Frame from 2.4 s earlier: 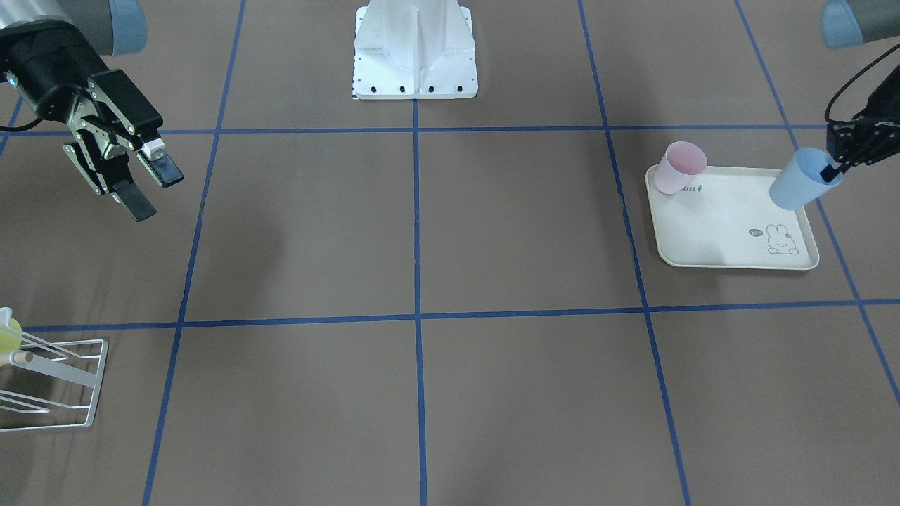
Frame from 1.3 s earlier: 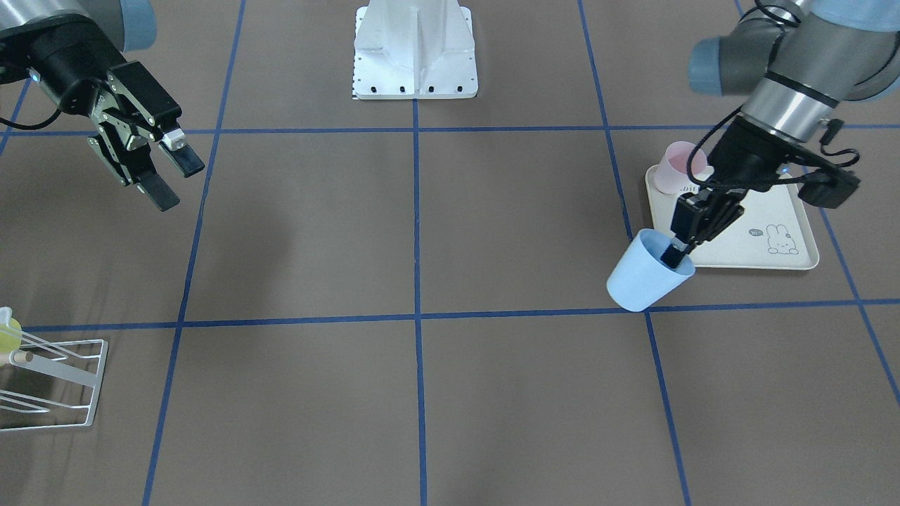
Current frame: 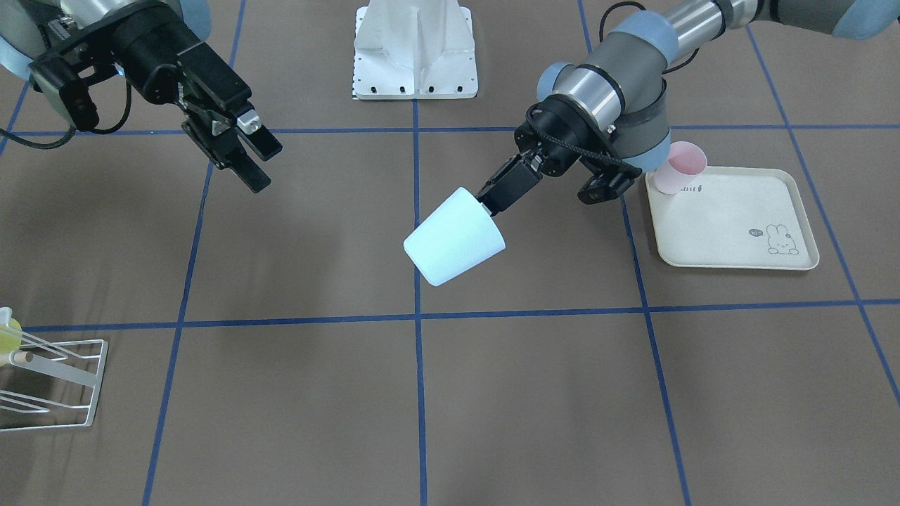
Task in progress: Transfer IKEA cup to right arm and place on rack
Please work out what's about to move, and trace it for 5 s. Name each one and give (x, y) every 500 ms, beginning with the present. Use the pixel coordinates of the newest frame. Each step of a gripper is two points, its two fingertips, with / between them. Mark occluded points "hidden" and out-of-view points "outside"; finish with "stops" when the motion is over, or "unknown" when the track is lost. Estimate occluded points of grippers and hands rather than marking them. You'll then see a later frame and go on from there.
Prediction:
light blue cup: (456, 236) (431, 262) (403, 248) (386, 236) (370, 224) (354, 208) (343, 195) (336, 191) (332, 190) (336, 188) (300, 205)
robot's left gripper: (457, 236)/(458, 236) (430, 260)/(430, 260) (404, 247)/(405, 247) (379, 230)/(379, 230) (369, 222)/(370, 222) (359, 207)/(360, 206) (349, 196)/(349, 196) (344, 193)/(344, 193) (339, 191)/(339, 191) (337, 190)/(338, 190) (343, 188)/(355, 185)
robot's right gripper: (279, 158)/(267, 189) (345, 170)/(333, 197) (348, 179)/(338, 203) (333, 193)/(326, 216) (327, 202)/(320, 223) (327, 202)/(321, 223) (328, 201)/(321, 222) (329, 201)/(322, 222) (329, 201)/(322, 222) (332, 211)/(326, 226) (312, 212)/(309, 229)

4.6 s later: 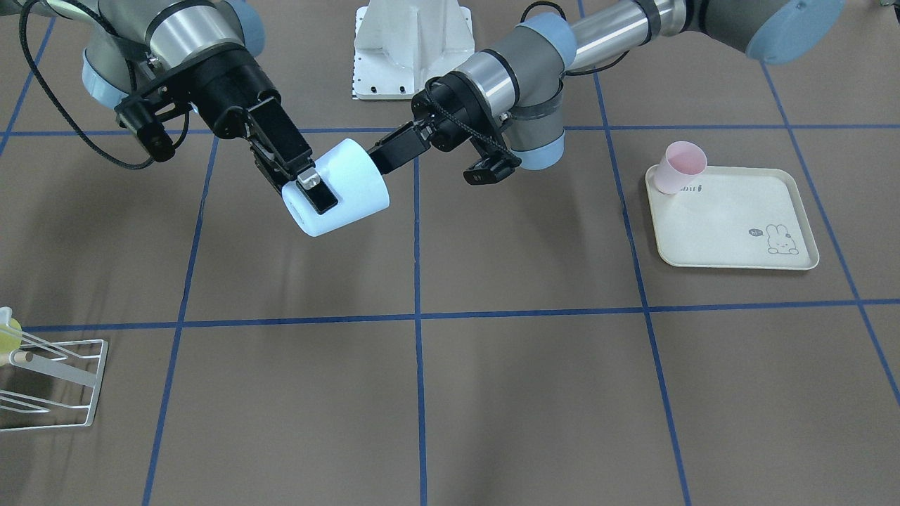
light blue cup: (337, 187) (287, 211) (216, 255) (103, 341) (29, 402) hidden hidden hidden hidden hidden hidden
robot's left gripper: (338, 190)/(340, 190) (346, 187)/(359, 183) (352, 195)/(359, 182) (385, 234)/(370, 210) (538, 238)/(500, 219) (684, 223)/(641, 209) (745, 212)/(698, 197) stops
robot's right gripper: (331, 211)/(325, 226) (296, 217)/(296, 234) (209, 278)/(208, 290) (98, 368)/(80, 373) outside outside outside outside outside outside outside

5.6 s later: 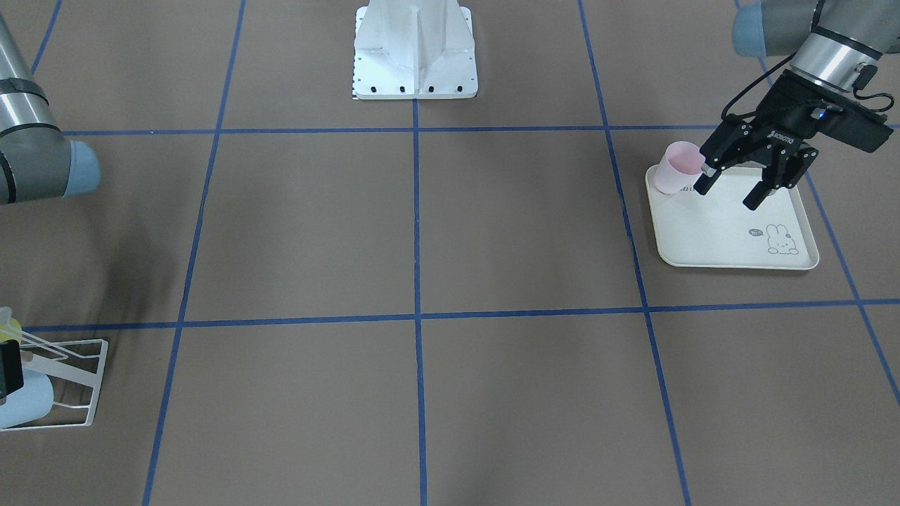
pink cup: (679, 167) (679, 167) (679, 167) (679, 167) (679, 167) (679, 167) (679, 167) (679, 167) (681, 162) (683, 155) (709, 171)
robot's left gripper: (746, 210)/(700, 195) (748, 206)/(702, 189) (775, 207)/(725, 192) (796, 190)/(745, 179) (747, 173)/(703, 162) (716, 166)/(674, 157) (721, 169)/(680, 161) (723, 172)/(682, 165) (715, 170)/(683, 164) (703, 164)/(698, 163) (755, 142)/(754, 142)
robot's right gripper: outside outside outside (17, 266)/outside (52, 252)/(12, 268) (59, 248)/(18, 265) stops

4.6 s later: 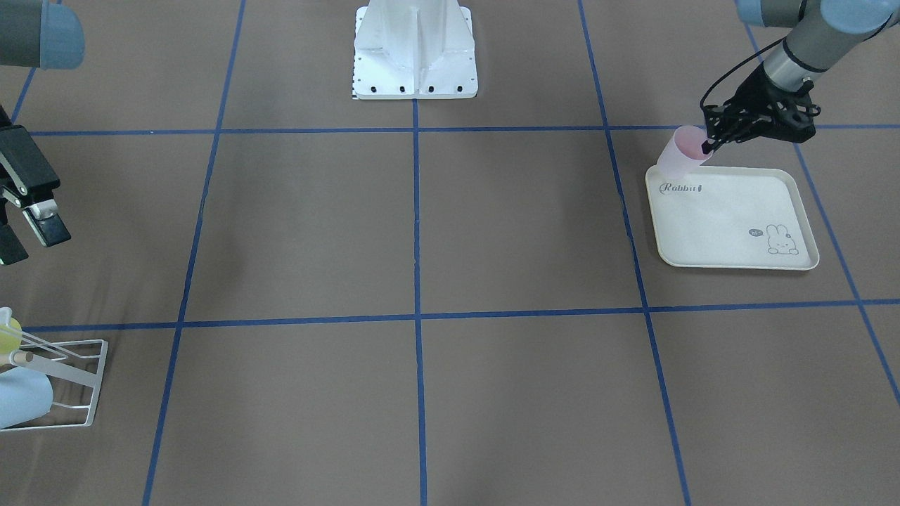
pink cup: (683, 153) (717, 178) (748, 202) (717, 226) (686, 250) (637, 251) (571, 232) (505, 212) (445, 197) (401, 185) (372, 170)
robot's left gripper: (707, 154)/(706, 154) (770, 149)/(769, 149) (777, 196)/(776, 196) (752, 222)/(751, 222) (706, 244)/(706, 244) (668, 254)/(668, 254) (571, 238)/(571, 238) (477, 200)/(477, 200) (445, 191)/(446, 191) (399, 177)/(399, 176) (374, 162)/(375, 162)
robot's right gripper: (60, 245)/(19, 262) (61, 242)/(21, 260) (85, 214)/(49, 236) (96, 198)/(67, 223) (101, 193)/(74, 221) (114, 193)/(91, 219) (192, 183)/(173, 206) (261, 150)/(252, 181) (315, 125)/(309, 164) (328, 122)/(322, 162) (329, 129)/(323, 168)

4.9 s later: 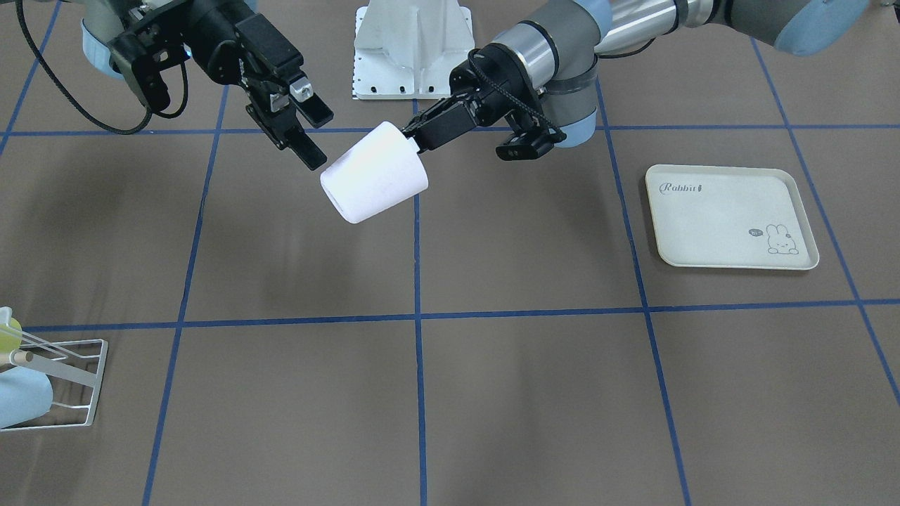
pink cup: (375, 171) (359, 161) (343, 150) (338, 145) (334, 139) (327, 138) (304, 153) (261, 189) (88, 295) (36, 304) (3, 299)
robot's left gripper: (378, 164)/(378, 164) (360, 153)/(360, 153) (352, 146)/(352, 146) (348, 141)/(348, 141) (341, 135)/(341, 135) (336, 134)/(345, 133) (339, 129)/(361, 126) (348, 143)/(362, 127) (374, 183)/(366, 163) (435, 193)/(403, 173) (509, 193)/(466, 177)
robot's right gripper: (329, 128)/(323, 167) (332, 134)/(325, 172) (335, 137)/(328, 175) (336, 140)/(328, 177) (335, 143)/(329, 179) (338, 150)/(335, 177) (298, 171)/(299, 198) (214, 250)/(209, 271) (75, 328)/(48, 334) outside outside

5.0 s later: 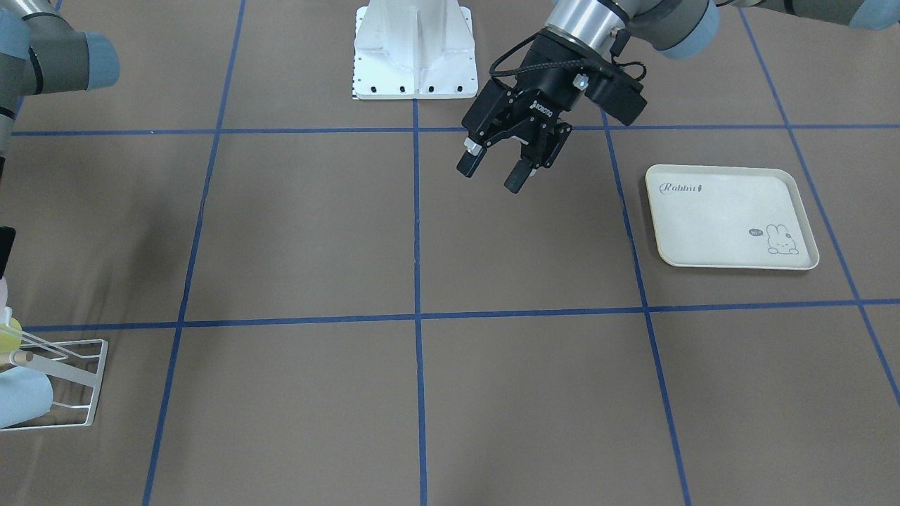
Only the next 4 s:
pink cup: (0, 298) (0, 299) (0, 299) (0, 304) (0, 313) (0, 321) (8, 322) (17, 322) (24, 322)
robot's left gripper: (514, 192)/(470, 177) (534, 188)/(491, 173) stops
robot's right gripper: outside outside outside outside outside outside outside (10, 340)/outside (11, 332)/outside

